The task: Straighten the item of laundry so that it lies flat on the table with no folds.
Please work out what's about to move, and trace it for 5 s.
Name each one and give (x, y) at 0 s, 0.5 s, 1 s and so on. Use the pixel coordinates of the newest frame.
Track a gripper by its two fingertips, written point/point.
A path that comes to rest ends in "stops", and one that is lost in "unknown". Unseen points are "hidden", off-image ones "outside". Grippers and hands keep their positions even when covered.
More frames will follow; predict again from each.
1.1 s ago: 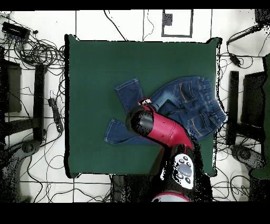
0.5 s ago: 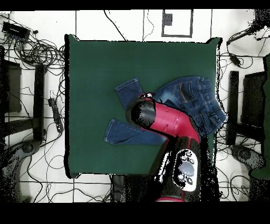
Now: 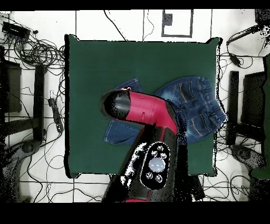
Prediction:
gripper: (135, 95)/(140, 103) (119, 96)/(124, 103) (110, 103)/(115, 110) (114, 114)/(118, 120) (121, 115)/(125, 122) (124, 121)/(127, 128) (121, 130)/(124, 137) (120, 133)/(123, 140) (121, 138)/(123, 146) (123, 143)/(125, 150) (123, 143)/(125, 150)

